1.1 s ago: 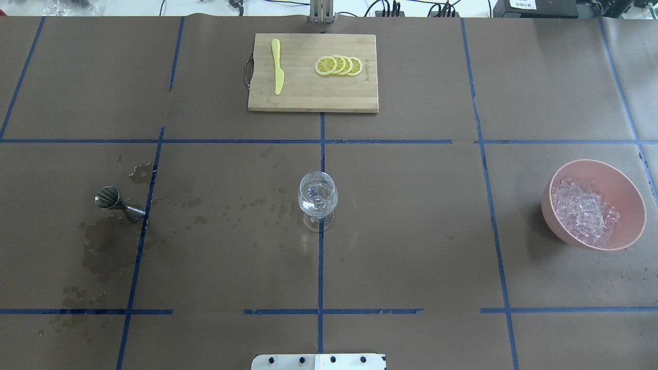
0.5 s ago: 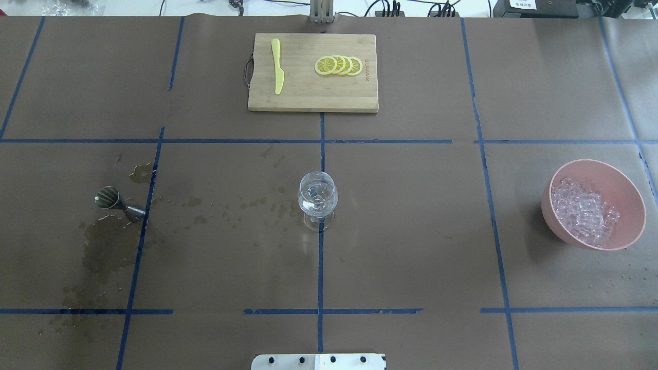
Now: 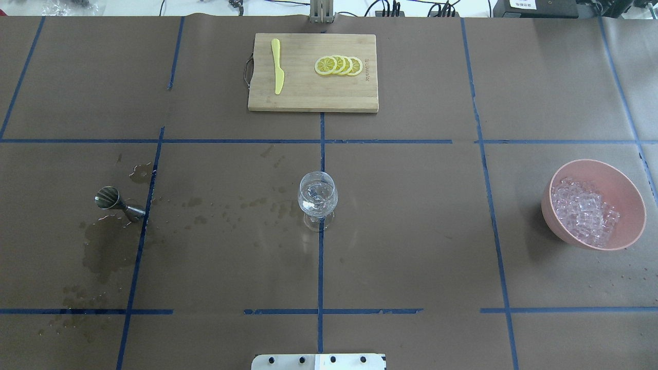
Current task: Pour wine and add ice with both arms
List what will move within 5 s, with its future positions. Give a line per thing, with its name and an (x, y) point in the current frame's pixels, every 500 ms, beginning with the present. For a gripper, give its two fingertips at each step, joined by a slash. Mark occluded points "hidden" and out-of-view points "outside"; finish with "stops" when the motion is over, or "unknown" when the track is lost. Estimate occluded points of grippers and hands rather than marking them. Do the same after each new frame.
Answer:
clear ice cube: (580, 207) (580, 207) (580, 207) (580, 207) (580, 207) (580, 207) (580, 207) (581, 200) (563, 173) (502, 159) (413, 166)
robot's right gripper: outside outside (633, 190)/outside (584, 207)/(622, 202) (578, 213)/(613, 208) (571, 211)/(600, 206) (571, 211)/(591, 207) (574, 204)/(585, 202) (562, 178)/(574, 177) (498, 149)/(511, 148) (402, 165)/(416, 166)

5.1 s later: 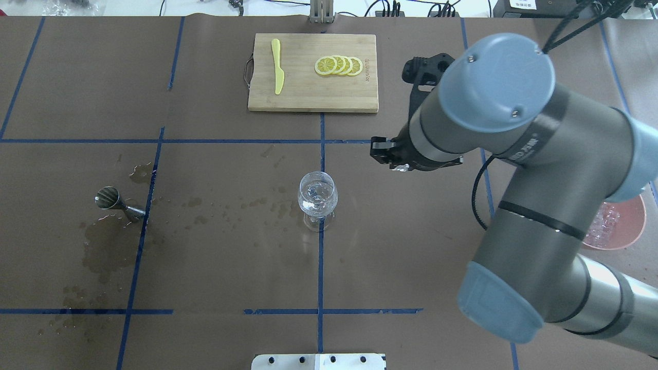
clear ice cube: (401, 166) hidden hidden hidden hidden (318, 194) stops
robot's right gripper: (390, 167)/(405, 168) (323, 173)/(337, 175) (310, 187)/(324, 189) (302, 189)/(330, 192) (304, 167)/(353, 171) (408, 109)/(455, 104) (543, 117)/(585, 105) outside outside outside outside

